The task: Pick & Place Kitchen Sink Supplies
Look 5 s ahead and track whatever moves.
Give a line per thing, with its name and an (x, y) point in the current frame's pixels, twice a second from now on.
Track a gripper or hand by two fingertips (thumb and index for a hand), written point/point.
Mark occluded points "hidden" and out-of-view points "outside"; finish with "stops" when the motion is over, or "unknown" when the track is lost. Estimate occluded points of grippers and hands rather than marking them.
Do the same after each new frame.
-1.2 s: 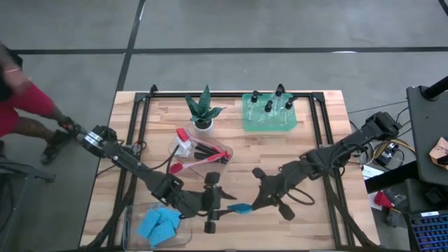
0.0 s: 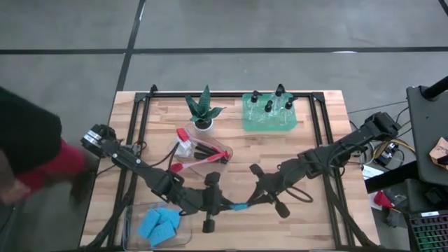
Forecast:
blue sponge: (239, 206) (192, 220) (172, 216) (169, 213) stops
passerby's hand: (28, 187)/(23, 197) (43, 208)/(37, 218) outside outside outside outside outside outside outside outside outside
robot's left gripper: (233, 208)/(233, 209) (179, 228)/(179, 229) (165, 221)/(168, 226) (180, 197)/(181, 203) (187, 168)/(187, 168) (168, 153)/(168, 153) stops
robot's right gripper: (248, 206)/(248, 205) (253, 208)/(248, 199) (253, 207)/(248, 197) (255, 199)/(254, 198) (267, 178)/(267, 178) (281, 171)/(281, 171) stops

